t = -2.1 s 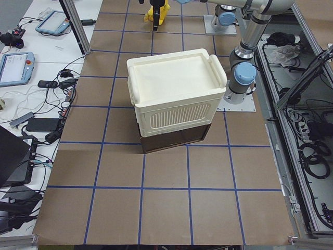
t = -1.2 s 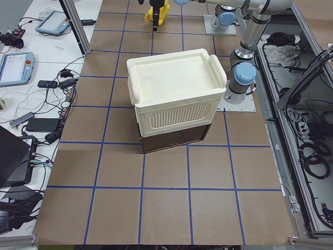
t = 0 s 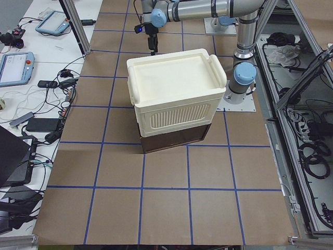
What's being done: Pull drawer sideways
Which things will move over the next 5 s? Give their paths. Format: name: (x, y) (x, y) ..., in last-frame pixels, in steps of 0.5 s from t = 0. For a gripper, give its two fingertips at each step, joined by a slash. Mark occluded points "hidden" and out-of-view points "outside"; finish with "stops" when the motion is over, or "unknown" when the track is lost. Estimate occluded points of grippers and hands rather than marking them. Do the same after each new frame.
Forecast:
black gripper: (153, 55)/(153, 51) (153, 70)/(153, 65) (152, 81)/(153, 76) (151, 85)/(152, 81) (151, 88)/(151, 83) (152, 88)/(153, 84) (153, 89)/(153, 85) (153, 88)/(154, 85) (153, 86)/(154, 83) (153, 84)/(154, 82) (154, 82)/(154, 80)

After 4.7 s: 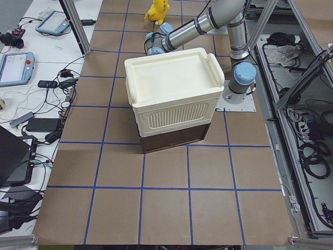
black gripper: (153, 83)/(153, 81) (154, 81)/(154, 79) (154, 82)/(154, 80) (153, 82)/(154, 80) (153, 82)/(154, 80) (154, 81)/(154, 79) (154, 80)/(155, 77) (154, 79)/(155, 77) (155, 78)/(155, 76) stops

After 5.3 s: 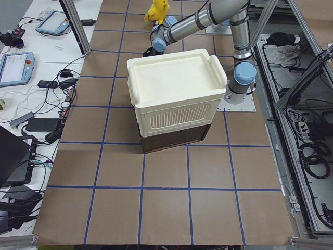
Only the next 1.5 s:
black gripper: (156, 77)/(157, 73) (159, 62)/(160, 58) (162, 47)/(162, 43) (165, 31)/(165, 27)

